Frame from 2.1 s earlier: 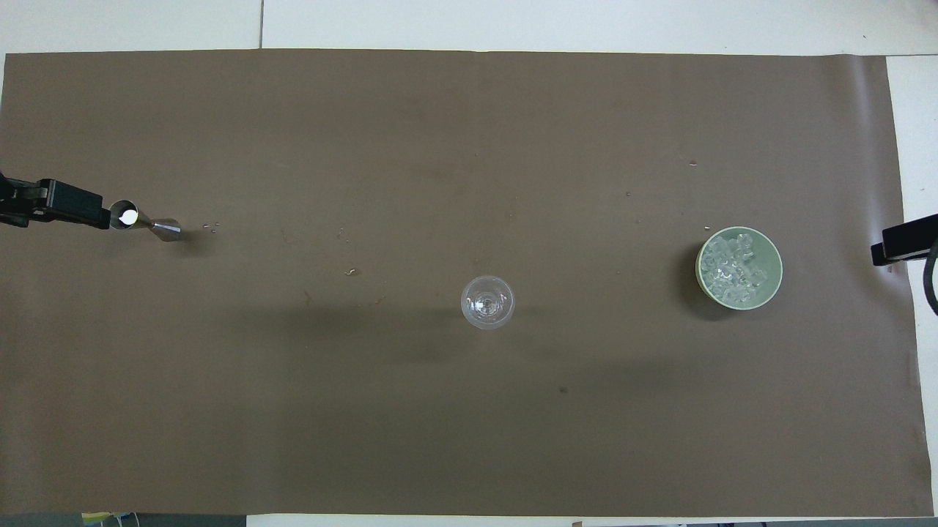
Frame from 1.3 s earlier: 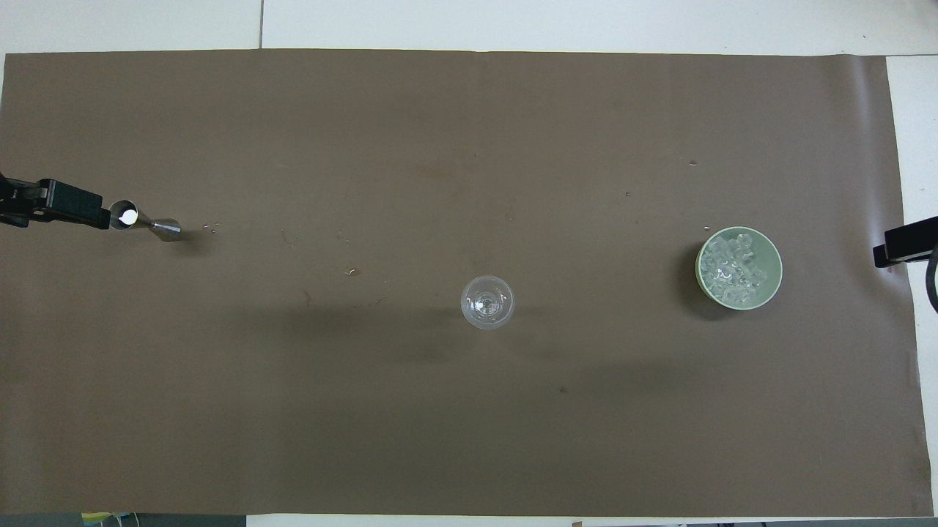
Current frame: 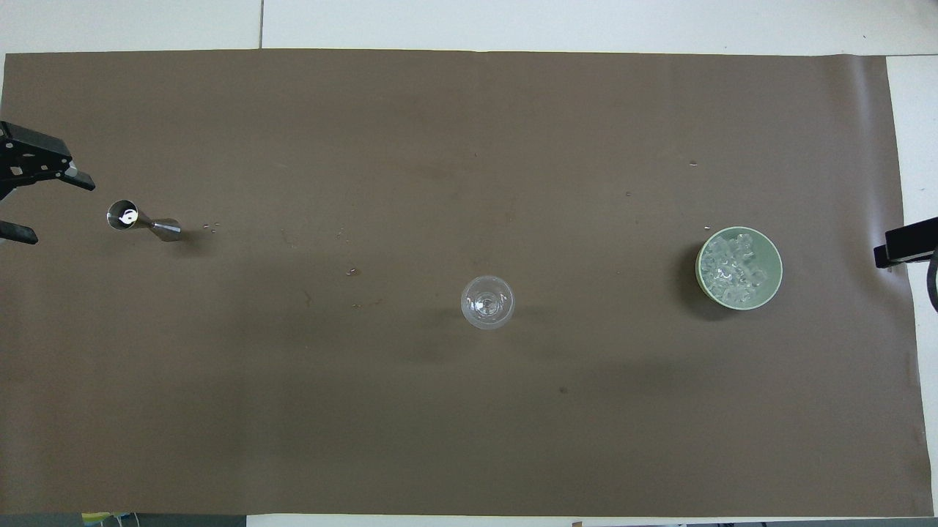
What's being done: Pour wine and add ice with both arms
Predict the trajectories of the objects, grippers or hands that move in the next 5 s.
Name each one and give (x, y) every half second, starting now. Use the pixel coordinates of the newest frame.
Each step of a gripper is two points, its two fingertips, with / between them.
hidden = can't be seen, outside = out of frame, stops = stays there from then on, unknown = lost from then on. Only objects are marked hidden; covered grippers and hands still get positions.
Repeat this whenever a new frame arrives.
steel jigger: (145, 222) (145, 222) (145, 222) (145, 222) (145, 222) (145, 222) (145, 222) (145, 222) (144, 222) (149, 221) (168, 222)
robot's left gripper: (85, 184)/(33, 234) (76, 151)/(64, 218) (80, 155)/(78, 215) (87, 181)/(88, 232) (116, 190)/(118, 242) (125, 207)/(135, 256) (140, 207)/(151, 254) (143, 203)/(154, 245) (148, 206)/(157, 239) (157, 220)/(160, 231) (186, 215)/(186, 229)

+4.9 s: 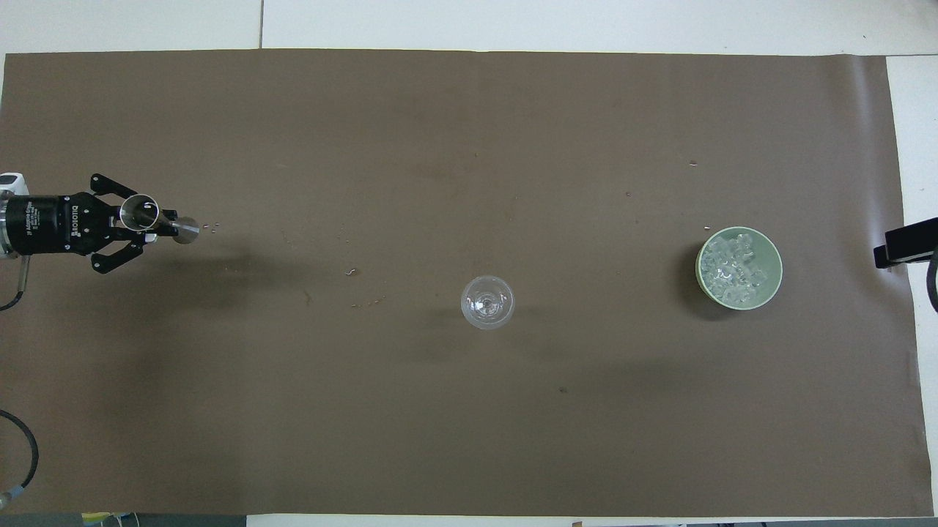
steel jigger: (158, 220) (254, 245) (369, 273) (438, 287) (455, 295) (458, 298) (461, 300) (466, 297) hidden hidden (450, 277)
robot's left gripper: (177, 215)/(178, 228) (276, 242)/(273, 257) (377, 271)/(373, 286) (431, 281)/(429, 296) (437, 283)/(435, 297) (434, 282)/(432, 296) (433, 278)/(430, 292) (439, 275)/(435, 289) (438, 277)/(433, 291) (437, 278)/(431, 292) (427, 268)/(425, 283)
robot's right gripper: outside/(881, 259) outside/(881, 259) outside/(885, 259) outside/(882, 259) outside/(862, 250) (891, 259)/(818, 259) (842, 265)/(777, 264) (804, 261)/(746, 259) (773, 265)/(724, 262) (747, 275)/(707, 270) (743, 277)/(713, 273)

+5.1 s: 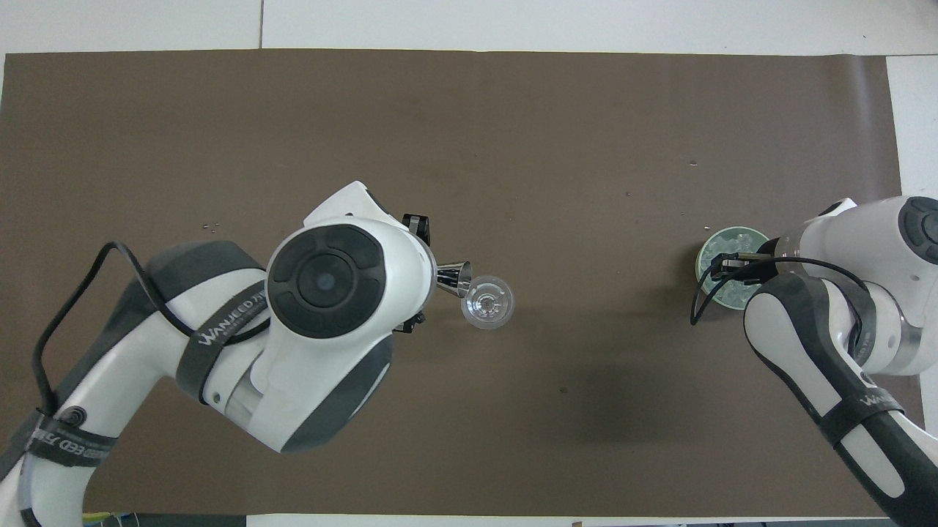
steel jigger: (450, 277) (366, 226) (279, 206) (198, 210) (155, 220) (161, 225) (168, 236) stops
robot's left gripper: (421, 262)/(419, 277) (360, 218)/(359, 233) (288, 201)/(289, 216) (199, 207)/(201, 220) (169, 214)/(171, 226) (175, 219)/(177, 231) (182, 231)/(185, 242) (175, 224)/(181, 252) (136, 217)/(138, 270) (82, 207)/(69, 262) (111, 196)/(68, 245)
robot's right gripper: (743, 278)/(713, 274) (741, 281)/(714, 277) (738, 281)/(711, 277) (735, 281)/(714, 277) (731, 280)/(718, 278) (734, 274)/(721, 272) (714, 235)/(698, 233) (540, 268)/(523, 264) (484, 306)/(468, 302) (493, 319)/(477, 314) (494, 314)/(471, 307)

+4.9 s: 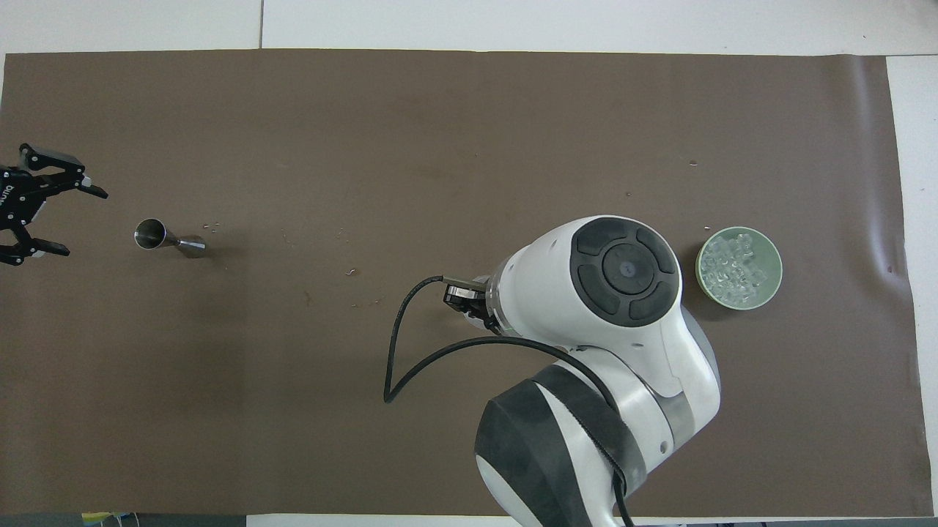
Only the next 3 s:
robot's left gripper: (99, 195)/(65, 248) (138, 226)/(77, 255) (143, 232)/(73, 242) (124, 239)/(47, 242) (119, 246)/(43, 248) stops
robot's right gripper: (493, 315)/(475, 309) (508, 312)/(458, 295) (607, 280)/(544, 251) (772, 259)/(702, 243) (881, 265)/(808, 251) outside/(881, 257) outside/(885, 259)

